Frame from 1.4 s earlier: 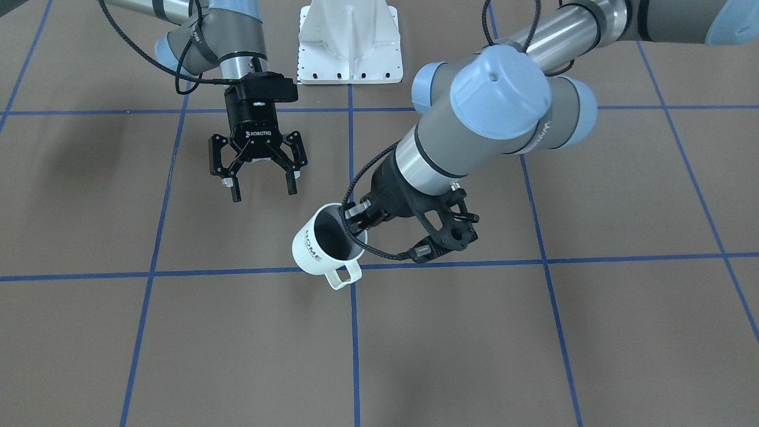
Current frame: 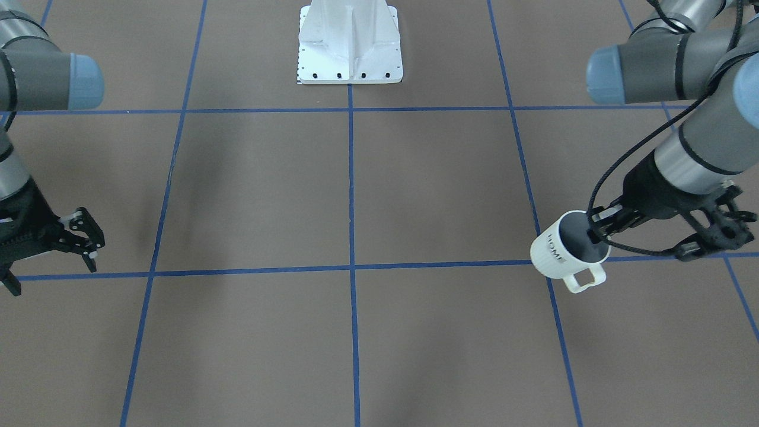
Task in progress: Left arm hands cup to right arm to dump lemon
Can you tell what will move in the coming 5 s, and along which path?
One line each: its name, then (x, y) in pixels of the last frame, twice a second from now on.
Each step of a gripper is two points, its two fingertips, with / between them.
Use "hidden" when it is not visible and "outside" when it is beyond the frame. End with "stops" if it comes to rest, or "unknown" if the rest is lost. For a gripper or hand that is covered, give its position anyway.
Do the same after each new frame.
white mug: (568, 249) (631, 200) (633, 196) (629, 196) stops
robot's left gripper: (625, 223)/(622, 223) (660, 188)/(657, 189) (665, 180)/(663, 180) (649, 188)/(647, 188) (656, 181)/(642, 183) (668, 166)/(631, 166) (743, 169)/(698, 163) outside outside outside outside
robot's right gripper: (67, 258)/outside (22, 230)/outside (16, 217)/outside (17, 216)/outside (12, 215)/outside outside outside outside outside outside outside

